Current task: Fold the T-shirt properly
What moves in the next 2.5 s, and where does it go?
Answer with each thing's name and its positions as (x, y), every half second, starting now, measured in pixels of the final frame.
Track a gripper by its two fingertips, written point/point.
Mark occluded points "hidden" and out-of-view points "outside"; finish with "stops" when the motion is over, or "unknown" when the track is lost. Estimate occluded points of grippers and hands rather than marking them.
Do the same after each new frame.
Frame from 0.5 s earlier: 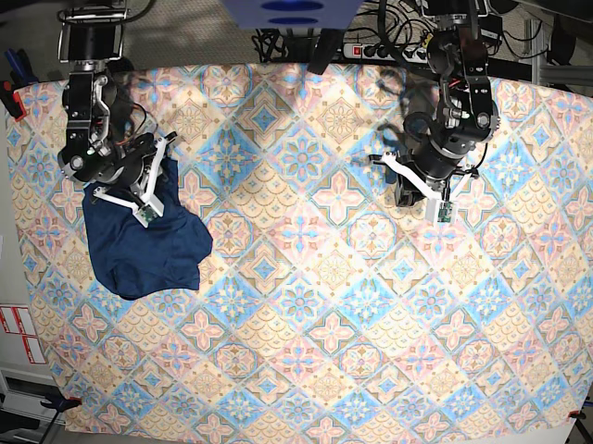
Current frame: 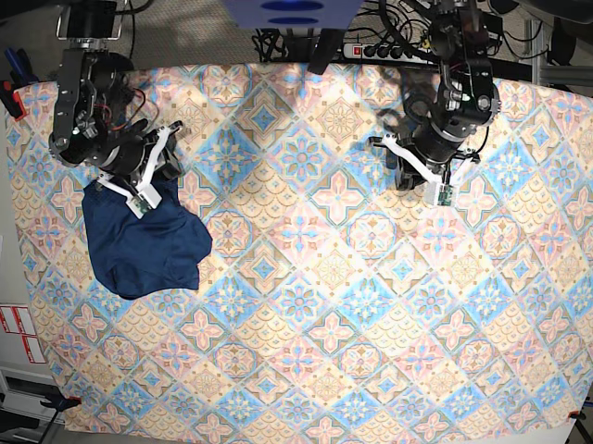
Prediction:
robot's left gripper: (395, 179)/(394, 179) (397, 143)/(396, 143) (420, 78)/(419, 78) (414, 28)/(413, 27) outside (379, 7)/(378, 7)
robot's right gripper: (170, 160)/(166, 162) (138, 125)/(137, 125) (99, 51)/(98, 51) outside outside outside

